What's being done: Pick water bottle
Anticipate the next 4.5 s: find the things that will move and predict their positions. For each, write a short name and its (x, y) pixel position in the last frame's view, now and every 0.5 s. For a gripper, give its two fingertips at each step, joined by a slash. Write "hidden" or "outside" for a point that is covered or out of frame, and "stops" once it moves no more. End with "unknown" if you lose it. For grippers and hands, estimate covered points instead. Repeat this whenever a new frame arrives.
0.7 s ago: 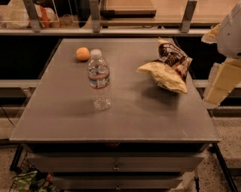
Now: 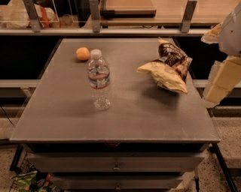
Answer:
clear plastic water bottle: (99, 80) (99, 80) (99, 80) (99, 80) (99, 80) (99, 80) (99, 80) (99, 80) (105, 76) (117, 65)
robot gripper: (207, 104)/(202, 39) (187, 102)/(187, 39) (166, 99)/(172, 40) (144, 98)/(157, 41) (122, 96)/(140, 43) (102, 95)/(122, 46) (86, 96)/(105, 52) (85, 89)/(97, 66) (91, 81)/(99, 66) (105, 68)/(112, 54)

